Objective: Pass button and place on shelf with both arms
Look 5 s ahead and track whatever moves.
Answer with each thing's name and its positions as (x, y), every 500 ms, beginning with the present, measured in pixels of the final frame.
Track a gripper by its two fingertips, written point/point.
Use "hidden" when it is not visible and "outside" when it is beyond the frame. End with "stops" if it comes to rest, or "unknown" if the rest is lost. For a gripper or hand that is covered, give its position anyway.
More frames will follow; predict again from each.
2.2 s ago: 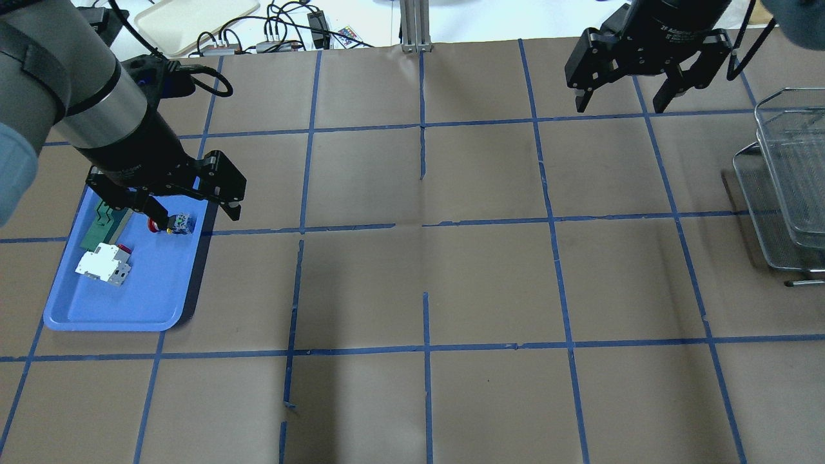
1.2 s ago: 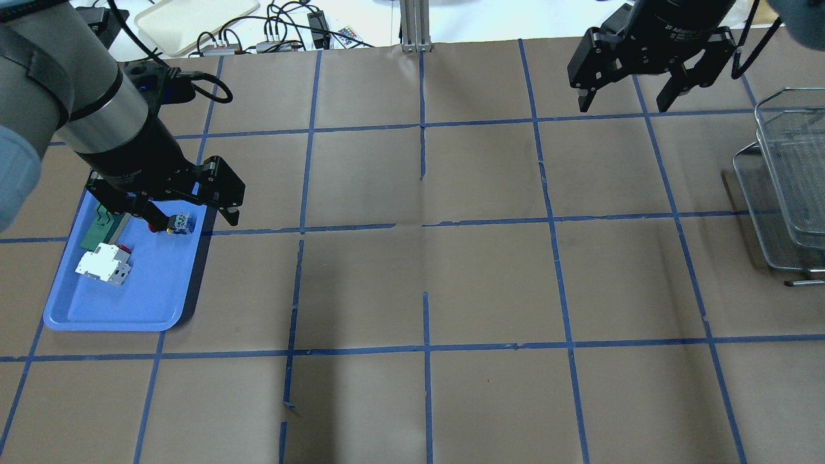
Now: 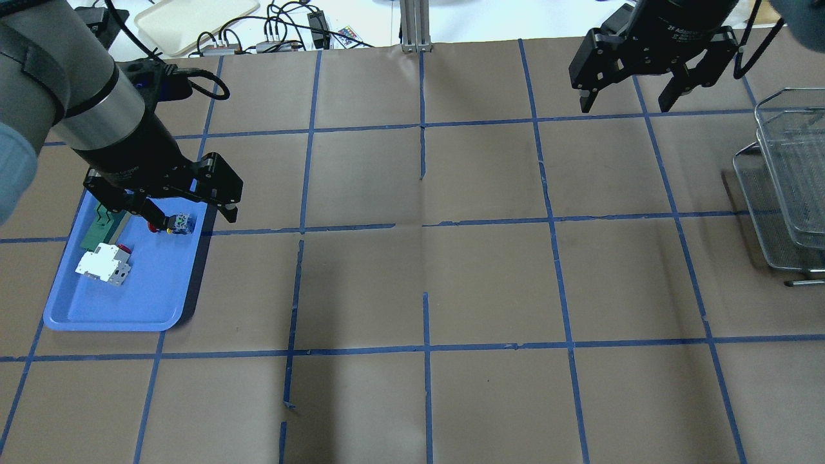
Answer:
robot's left gripper: (164, 222)/(231, 216) (127, 218)/(191, 204) (115, 217)/(179, 201) (74, 209)/(135, 184) (59, 210)/(104, 169) (82, 210)/(100, 161) (107, 215)/(114, 170) (120, 220)/(126, 180) (136, 232)/(143, 193) (144, 239)/(151, 201) (151, 246)/(159, 208)

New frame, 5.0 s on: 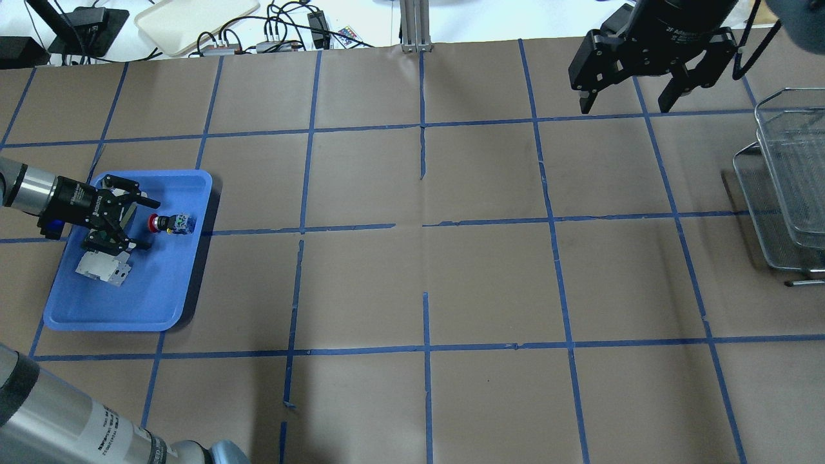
red push button: (170, 224) (170, 226) (174, 219) (199, 191) (262, 168) (332, 159) (390, 158) (448, 156) (468, 166) stops
robot's left gripper: (151, 246)/(159, 208) (160, 241)/(165, 220) (163, 237)/(166, 221) (188, 202)/(192, 184) (257, 181)/(264, 162) (345, 174)/(352, 153) (405, 181)/(411, 160) (440, 172)/(443, 152) (456, 184)/(459, 163) stops
robot's right gripper: (584, 105)/(656, 103) (584, 105)/(656, 104) (584, 105)/(656, 104) (586, 95)/(658, 94) (601, 83)/(672, 72) (614, 112)/(676, 87) (608, 161)/(642, 120) (576, 168)/(589, 116) (544, 176)/(542, 124) (519, 195)/(510, 143) (506, 194)/(500, 139)

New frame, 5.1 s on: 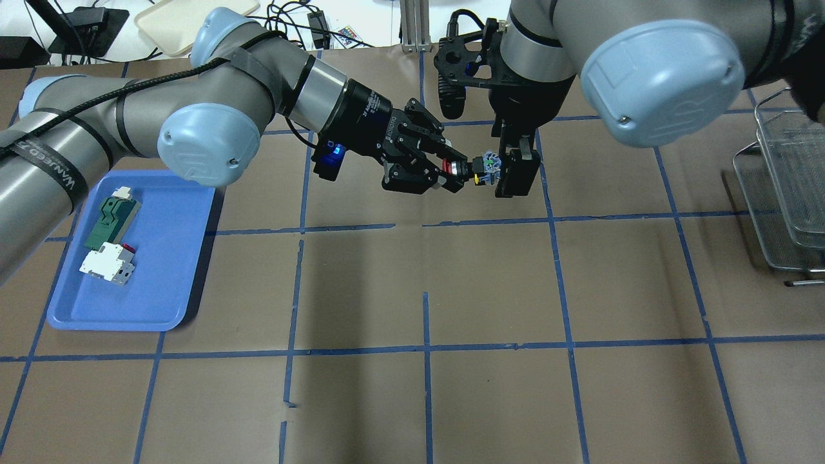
red push button: (473, 169) (472, 168) (472, 167) (471, 166) (470, 166) (470, 165) (486, 160) (567, 136) (716, 134) hidden hidden
robot's left gripper: (460, 186)/(463, 164) (460, 185)/(463, 163) (461, 184)/(463, 163) (460, 184)/(463, 163) (460, 184)/(463, 162) (459, 182)/(462, 159) (444, 185)/(449, 137) (343, 170)/(350, 123) (202, 194)/(234, 152) (146, 176)/(204, 153) (160, 181)/(223, 170)
robot's right gripper: (502, 192)/(498, 137) (493, 189)/(497, 134) (487, 193)/(492, 140) (484, 197)/(488, 147) (484, 183)/(486, 159) (483, 181)/(485, 158) (487, 180)/(489, 156) (574, 148)/(576, 127) (734, 133)/(734, 112) outside outside

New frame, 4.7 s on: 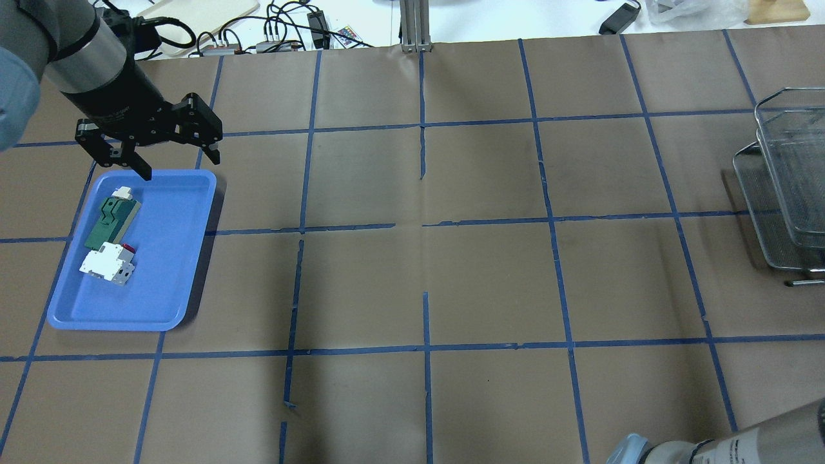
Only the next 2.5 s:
robot's left gripper: (151, 174)/(213, 158) (166, 188)/(228, 180) (166, 197)/(231, 194) stops
robot's right gripper: outside outside outside outside (723, 146)/(737, 99) (610, 145)/(656, 106)

